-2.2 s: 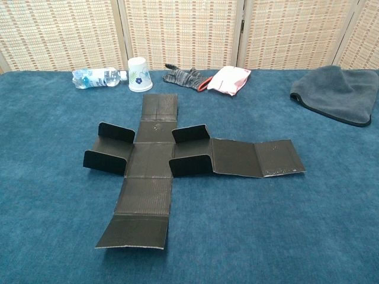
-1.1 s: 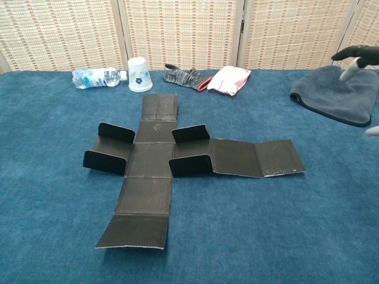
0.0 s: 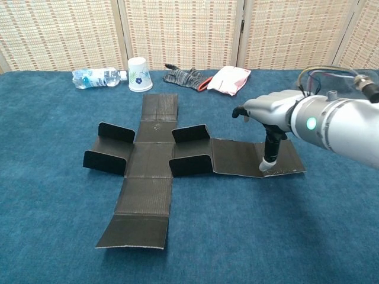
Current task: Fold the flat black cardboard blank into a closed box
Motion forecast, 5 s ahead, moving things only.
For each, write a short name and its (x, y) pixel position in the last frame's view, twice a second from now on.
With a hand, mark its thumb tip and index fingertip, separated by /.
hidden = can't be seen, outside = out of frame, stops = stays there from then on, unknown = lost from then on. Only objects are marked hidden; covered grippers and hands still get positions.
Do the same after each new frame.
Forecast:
black cardboard box blank: (172, 167) (172, 167) (172, 167) (172, 167) (172, 167) (170, 165) (170, 165) (170, 168) (170, 171) (168, 172) (163, 170)
left robot hand: outside outside outside outside outside outside outside (27, 157)/(61, 99) (42, 165)/(77, 109) (66, 169)/(99, 115) (81, 169)/(114, 112)
right robot hand: (262, 169)/(235, 117) (249, 175)/(224, 127) (241, 180)/(218, 134) (239, 182)/(217, 136) (239, 182)/(217, 136) (235, 178)/(215, 135) (233, 174)/(215, 132) (235, 173)/(214, 131) (236, 174)/(214, 132) (234, 174)/(211, 131) (225, 173)/(204, 129)

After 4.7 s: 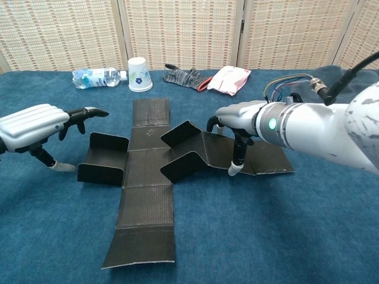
black cardboard box blank: (167, 172) (161, 169) (162, 164) (166, 160) (167, 157) (166, 157) (166, 159) (166, 163) (166, 160) (172, 154) (170, 155)
left robot hand: (75, 169)/(107, 114) (85, 169)/(119, 111) (97, 166)/(129, 105) (111, 165)/(134, 101) (118, 165)/(141, 102) (118, 168)/(142, 111) (122, 172)/(144, 115) (124, 176)/(146, 121) (127, 180)/(146, 127) (126, 180)/(146, 132) (124, 174)/(146, 127)
right robot hand: (232, 174)/(209, 131) (220, 172)/(200, 128) (220, 162)/(194, 120) (217, 146)/(178, 109) (214, 138)/(168, 107) (208, 133)/(159, 104) (202, 127)/(150, 103) (198, 127)/(159, 109) (195, 124)/(158, 105) (197, 108)/(166, 89) (206, 108)/(177, 88)

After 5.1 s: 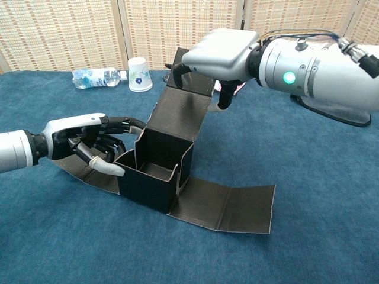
black cardboard box blank: (169, 155) (172, 158) (174, 162) (169, 153) (146, 117) (128, 83) (127, 82) (126, 76) (134, 98) (140, 121) (150, 132)
left robot hand: (123, 173)/(146, 126) (129, 184)/(148, 135) (133, 190)/(150, 141) (129, 177)/(145, 133) (103, 137)/(120, 102) (82, 89)/(104, 66) (85, 83)/(108, 64) (88, 91)/(108, 68) (102, 113)/(120, 82) (119, 142)/(134, 103) (131, 165)/(145, 115)
right robot hand: (208, 108)/(179, 88) (216, 111)/(188, 90) (221, 113)/(194, 91) (229, 107)/(196, 72) (259, 100)/(223, 32) (248, 128)/(211, 50) (205, 108)/(174, 17) (192, 93)/(169, 0) (181, 97)/(151, 10) (178, 122)/(137, 43) (186, 149)/(144, 101)

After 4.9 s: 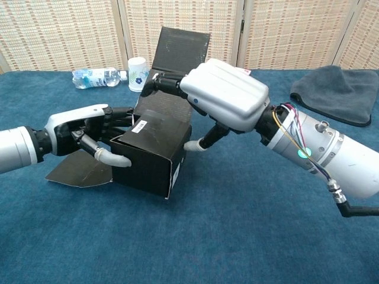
black cardboard box blank: (149, 131) (155, 137) (157, 139) (158, 138) (159, 138) (158, 136) (161, 137) (164, 136) (165, 134) (164, 137) (161, 139)
left robot hand: (130, 163)/(144, 113) (135, 174)/(147, 121) (137, 178)/(150, 123) (136, 178)/(150, 123) (136, 179)/(150, 124) (137, 176)/(150, 122) (136, 173)/(151, 120) (136, 172)/(152, 121) (137, 171)/(153, 120) (135, 170)/(151, 119) (128, 175)/(143, 118)
right robot hand: (185, 146)/(143, 95) (191, 162)/(151, 123) (195, 168)/(156, 133) (197, 171)/(160, 142) (195, 174)/(161, 148) (186, 170)/(164, 156) (182, 170)/(171, 163) (182, 170)/(175, 163) (186, 165)/(175, 155) (205, 151)/(166, 102) (253, 165)/(227, 95)

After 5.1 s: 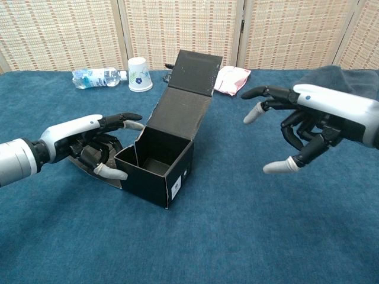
black cardboard box blank: (160, 140) (159, 139) (151, 135) (148, 133) (147, 133) (147, 133) (147, 133) (147, 132) (152, 122) (187, 75) (181, 63)
left robot hand: (126, 176)/(142, 117) (114, 177)/(131, 117) (89, 166)/(104, 105) (82, 163)/(97, 103) (80, 162)/(95, 102) (78, 159)/(93, 100) (76, 156)/(89, 97) (73, 153)/(85, 94) (63, 134)/(72, 76) (40, 104)/(33, 47) (91, 107)/(80, 52)
right robot hand: (264, 169)/(242, 97) (241, 195)/(229, 127) (188, 176)/(191, 121) (196, 162)/(198, 110) (193, 173)/(198, 118) (183, 185)/(189, 128) (174, 187)/(180, 130) (168, 185)/(176, 128) (171, 169)/(181, 121) (203, 115)/(216, 83) (201, 102)/(213, 79)

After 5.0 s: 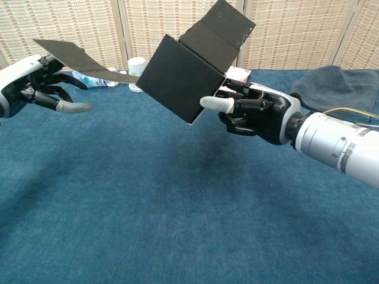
black cardboard box blank: (181, 63) (170, 66) (165, 75) (159, 82) (159, 85) (160, 89) (165, 88) (168, 91) (169, 96) (169, 104) (171, 116)
left robot hand: (91, 107)/(80, 52) (106, 93)/(93, 32) (98, 86)/(85, 18) (98, 84)/(88, 10) (101, 84)/(107, 25) (105, 92)/(116, 54) (113, 105)/(134, 57) (120, 109)/(145, 63) (128, 109)/(148, 68) (133, 121)/(146, 92) (135, 139)/(149, 114)
right robot hand: (201, 102)/(213, 79) (193, 109)/(206, 84) (188, 120)/(199, 90) (180, 126)/(190, 93) (180, 129)/(189, 94) (182, 132)/(189, 94) (188, 130)/(193, 93) (189, 136)/(192, 96) (190, 140)/(192, 100) (190, 147)/(190, 106) (193, 159)/(191, 117)

